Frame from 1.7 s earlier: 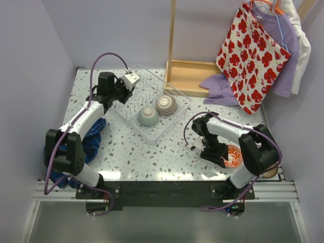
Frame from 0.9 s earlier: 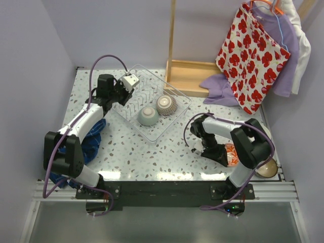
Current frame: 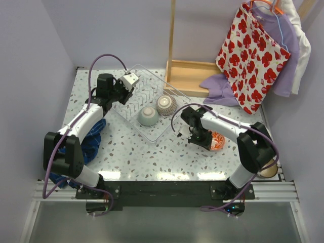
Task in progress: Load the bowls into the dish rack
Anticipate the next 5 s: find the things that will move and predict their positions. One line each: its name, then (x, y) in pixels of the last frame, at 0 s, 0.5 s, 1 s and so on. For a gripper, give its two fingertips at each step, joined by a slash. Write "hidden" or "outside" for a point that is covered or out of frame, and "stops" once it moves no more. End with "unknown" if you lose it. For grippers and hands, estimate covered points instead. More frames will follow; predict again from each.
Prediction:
orange and white patterned bowl: (215, 141) (212, 135) hidden hidden (140, 104) (138, 103) (138, 104) (138, 110) (139, 111) (140, 112) (142, 116)
robot's left gripper: (130, 92)/(132, 94) (131, 92)/(133, 94) (131, 91)/(133, 93) (128, 92)/(128, 92) (128, 105)/(128, 105) (130, 113)/(130, 113) (130, 113)/(130, 113) (129, 113)/(129, 113) (131, 109)/(131, 109) stops
robot's right gripper: (208, 149)/(209, 148) (209, 149)/(209, 148) (192, 111)/(192, 111) (155, 105)/(156, 105) (143, 106)/(143, 106) (141, 105)/(141, 105) (140, 104)/(140, 104) (141, 110)/(141, 110) (141, 109)/(141, 109) (140, 108)/(139, 109) (135, 101)/(136, 101)

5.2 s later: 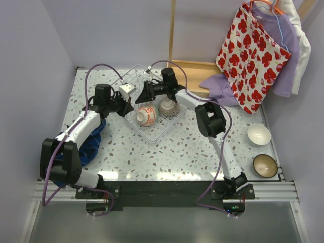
dark brown bowl with tan interior: (265, 166) (265, 166) (265, 166) (265, 166) hidden (265, 166) (265, 166) hidden hidden hidden (172, 97)
robot's left gripper: (133, 109)/(133, 109) (135, 109)/(135, 109) (141, 112)/(141, 112) (145, 107)/(145, 107) (144, 97)/(147, 100) (140, 88)/(144, 93) (139, 86)/(144, 90) (139, 86)/(144, 90) (139, 87)/(144, 91) (139, 89)/(143, 93) (134, 89)/(138, 93)
robot's right gripper: (135, 103)/(137, 102) (144, 91)/(147, 89) (167, 83)/(168, 83) (181, 86)/(181, 86) (225, 107)/(234, 104) (251, 147)/(261, 142) (252, 163)/(260, 159) (252, 169)/(260, 166) (256, 170)/(257, 169) (245, 128)/(245, 127) (186, 109)/(186, 109)

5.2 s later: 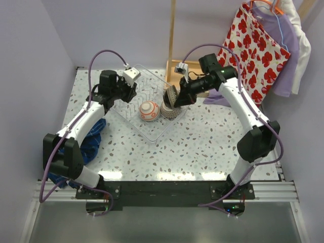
dark brown bowl with tan interior: (172, 97) (144, 110) (143, 115) (142, 119) (133, 105) (132, 82) (139, 78) (156, 90) (158, 108) (150, 120) (149, 126)
robot's left gripper: (133, 91)/(136, 93) (127, 96)/(127, 96) (128, 98)/(128, 98) (128, 100)/(128, 100) (129, 100)/(129, 100) (119, 79)/(119, 79) (76, 69)/(76, 69) (84, 82)/(84, 82) (89, 85)/(89, 85) (93, 89)/(93, 89) (126, 107)/(126, 107)
robot's right gripper: (174, 106)/(174, 105) (148, 112)/(148, 112) (145, 116)/(145, 116) (147, 118)/(147, 118) (138, 106)/(138, 106) (142, 88)/(142, 88) (124, 62)/(124, 62) (158, 102)/(159, 102) (154, 118)/(155, 117) (149, 126)/(149, 125) (150, 131)/(151, 131)

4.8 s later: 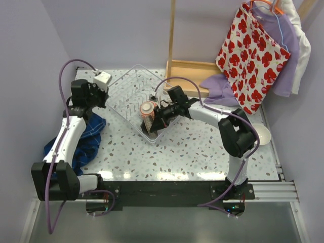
dark brown bowl with tan interior: (149, 127) (150, 126) (150, 125) (158, 118) (160, 124) (154, 127) (150, 129) (152, 131) (154, 127) (156, 122) (158, 123)
brown lattice-patterned bowl: (171, 108) (171, 108) (171, 108) hidden (176, 111) stops
robot's left gripper: (109, 96)/(109, 96) (139, 121)/(139, 121) (148, 123)/(148, 123) (154, 122)/(154, 122) (144, 108)/(144, 108) (142, 113)/(142, 113) (140, 117)/(140, 117) (142, 119)/(142, 119) (144, 120)/(144, 120) (143, 120)/(143, 120) (141, 118)/(141, 118)
robot's right gripper: (150, 131)/(150, 131) (151, 131)/(151, 130) (152, 131)/(152, 130) (157, 129)/(158, 127) (161, 130)/(162, 129) (156, 132)/(156, 132) (154, 131)/(154, 130) (158, 138)/(158, 137) (161, 132)/(161, 130) (165, 125)/(167, 123) (171, 118)/(174, 114)

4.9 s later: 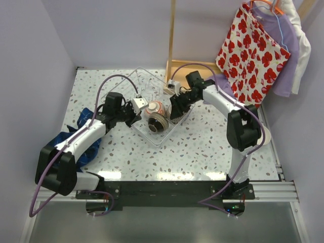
orange and white patterned bowl: (155, 110) (154, 111) (154, 111) (154, 111) (154, 111) (150, 115) (141, 125) (135, 123) (136, 118) stops
dark brown bowl with tan interior: (158, 123) (156, 131) (156, 131) (156, 131) (156, 131) (148, 134) (129, 140) (121, 137) (123, 131) stops
clear wire dish rack: (149, 107) (149, 107) (149, 107) (149, 107) (149, 107) (146, 110) (140, 116) (135, 113) (136, 109) stops
brown lattice-patterned bowl: (176, 113) (176, 113) (176, 113) (176, 113) (176, 113) (171, 120) (159, 137) (153, 135) (153, 130) (154, 127) (154, 127)
robot's left gripper: (141, 118)/(141, 118) (139, 117)/(139, 117) (122, 103)/(129, 108) (110, 100)/(121, 102) (112, 113)/(121, 113) (113, 110)/(113, 110) (111, 105)/(111, 105) (105, 99)/(105, 99) (106, 95)/(106, 95) (96, 79)/(104, 78) (122, 110)/(129, 115)
robot's right gripper: (170, 119)/(174, 115) (163, 119)/(165, 113) (158, 126)/(160, 118) (166, 114)/(171, 106) (172, 107)/(179, 100) (173, 106)/(180, 99) (173, 106)/(180, 99) (171, 105)/(178, 98) (155, 110)/(161, 101) (153, 116)/(158, 106) (182, 97)/(195, 88)

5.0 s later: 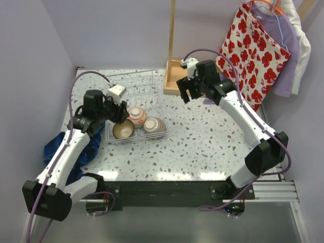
dark brown bowl with tan interior: (124, 129) (124, 129) (122, 128) (121, 126) (127, 126) (131, 128) (130, 128) (124, 127) (119, 127) stops
robot's left gripper: (122, 110)/(129, 114) (128, 123)/(135, 126) (128, 127)/(136, 130) (129, 126)/(129, 126) (132, 125)/(132, 125) (134, 128)/(134, 128) (128, 128)/(128, 128) (117, 124)/(118, 124) (109, 115)/(112, 116) (101, 101)/(106, 102) (100, 95)/(104, 96)
robot's right gripper: (182, 97)/(195, 88) (188, 104)/(203, 97) (195, 105)/(210, 98) (196, 107)/(211, 100) (195, 103)/(210, 95) (196, 105)/(210, 96) (190, 105)/(203, 95) (184, 105)/(197, 95) (188, 109)/(201, 98) (228, 129)/(243, 120) (240, 137)/(256, 131)

